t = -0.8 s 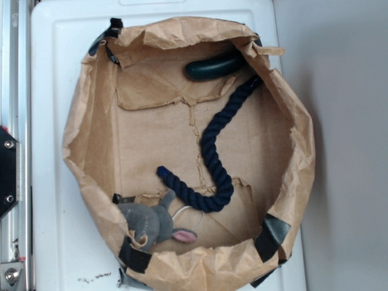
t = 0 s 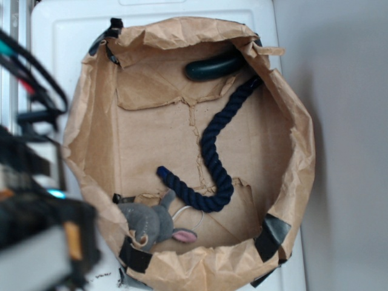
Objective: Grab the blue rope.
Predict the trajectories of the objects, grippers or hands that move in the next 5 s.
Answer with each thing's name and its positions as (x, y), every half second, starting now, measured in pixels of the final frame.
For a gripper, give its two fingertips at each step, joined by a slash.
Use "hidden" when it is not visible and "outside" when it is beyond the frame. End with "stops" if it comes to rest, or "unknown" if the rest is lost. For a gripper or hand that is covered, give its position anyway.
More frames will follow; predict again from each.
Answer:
gray plush mouse: (152, 222) hidden hidden (152, 222) (152, 222) (152, 222) (152, 222) (153, 227) (155, 234) stops
black robot gripper: outside outside (173, 152)/(173, 202) (175, 128)/(175, 180) (230, 117)/(206, 156) (243, 113)/(203, 137) (224, 126)/(185, 147) (213, 138)/(175, 160) (226, 140)/(188, 163) (246, 128)/(208, 156) (240, 137)/(203, 161)

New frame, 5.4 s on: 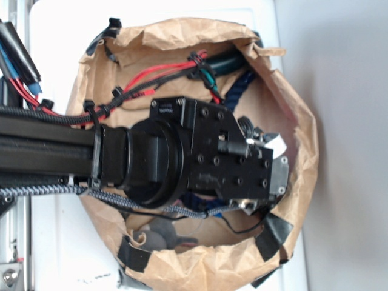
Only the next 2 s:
black robot gripper: (230, 150)/(193, 170) (222, 159)/(197, 170) (216, 164)/(202, 170) (214, 163)/(201, 169) (213, 159)/(199, 166)

